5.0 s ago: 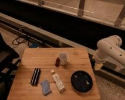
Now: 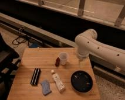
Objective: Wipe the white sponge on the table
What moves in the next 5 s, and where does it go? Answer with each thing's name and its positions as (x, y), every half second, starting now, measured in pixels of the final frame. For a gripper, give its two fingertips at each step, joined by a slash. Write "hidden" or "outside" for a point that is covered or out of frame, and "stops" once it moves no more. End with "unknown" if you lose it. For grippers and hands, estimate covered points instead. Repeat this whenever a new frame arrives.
robot's right gripper: (81, 68)/(77, 57) (76, 69)/(72, 58) (72, 70)/(65, 59) (61, 77)/(52, 67) (58, 77)/(49, 68) (57, 78)/(48, 69) (56, 78)/(46, 70) (51, 82)/(41, 74) (45, 89)/(36, 81) (46, 87)/(36, 79) (45, 87)/(36, 79)

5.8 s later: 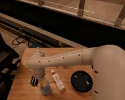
blue-grey sponge: (46, 87) (46, 87) (47, 86) (47, 85) (47, 85) (47, 84) (48, 84) (48, 83) (48, 83) (49, 82) (46, 84)
robot's right gripper: (44, 87)/(36, 79) (45, 87)/(37, 79) (46, 88)/(39, 81) (47, 91)/(40, 83) (46, 88)/(42, 83) (47, 87)/(42, 82) (47, 85)/(43, 80) (47, 83)/(43, 79) (46, 80)/(44, 78) (46, 79)/(44, 77) (45, 79)/(43, 78)

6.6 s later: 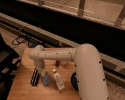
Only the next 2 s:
blue-grey sponge: (46, 78) (45, 85) (47, 82) (47, 79) (46, 82)
robot's right gripper: (42, 76)/(40, 74) (40, 82)/(39, 80) (44, 82)/(42, 80) (44, 75)/(43, 74) (41, 80)/(40, 79)

